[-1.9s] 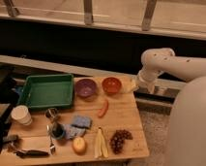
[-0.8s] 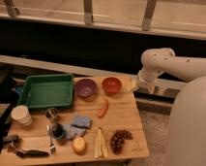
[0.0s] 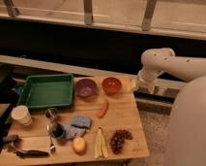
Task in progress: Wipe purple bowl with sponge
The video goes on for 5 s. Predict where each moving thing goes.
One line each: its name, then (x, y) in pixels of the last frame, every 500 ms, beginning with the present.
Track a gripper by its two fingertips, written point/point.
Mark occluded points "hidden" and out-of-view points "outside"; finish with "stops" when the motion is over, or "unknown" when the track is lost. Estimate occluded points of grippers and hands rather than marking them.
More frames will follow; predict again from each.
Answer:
robot's right gripper: (130, 92)/(152, 92) (130, 92)/(152, 92) (120, 93)/(140, 90) (97, 101)/(116, 93) (89, 108)/(105, 98) (82, 109)/(98, 98) (68, 117)/(82, 104) (68, 117)/(81, 104) (73, 118)/(86, 105) (72, 121)/(84, 108) (69, 124)/(82, 113)

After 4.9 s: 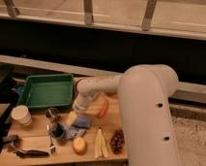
blue sponge: (81, 122) (81, 123) (82, 120) (86, 110) (91, 96) (92, 89) (89, 85) (84, 76) (83, 76) (86, 80) (87, 83)
robot's right gripper: (70, 124)/(82, 112) (71, 123)/(79, 116) (76, 118)/(77, 117) (81, 104)/(82, 103) (88, 87)/(89, 86) (91, 82)/(92, 82) (89, 77)/(90, 76) (84, 66)/(85, 65) (83, 66)/(84, 66) (89, 71)/(90, 71) (89, 74)/(90, 74)

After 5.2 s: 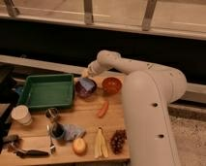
blue sponge: (87, 84) (85, 87) (86, 88) (88, 86) (83, 88) (86, 89) (83, 86) (83, 87) (86, 86) (86, 86) (85, 88)
robot's right gripper: (88, 75)/(89, 74) (87, 77)/(88, 77) (87, 80)/(88, 80) (89, 77)/(90, 76) (85, 78)/(86, 78) (87, 80)/(88, 79) (86, 76)/(87, 76) (84, 78)/(85, 78) (89, 78)/(90, 77) (83, 76)/(84, 75) (85, 79)/(86, 79)

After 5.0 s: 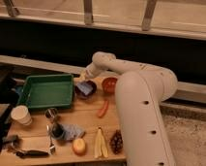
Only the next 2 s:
blue sponge: (85, 88) (87, 84) (82, 86) (88, 86) (88, 82)
robot's right gripper: (85, 79)/(86, 79) (87, 76)/(88, 75) (83, 77)/(83, 77) (88, 77)/(89, 77) (88, 73)/(89, 73)

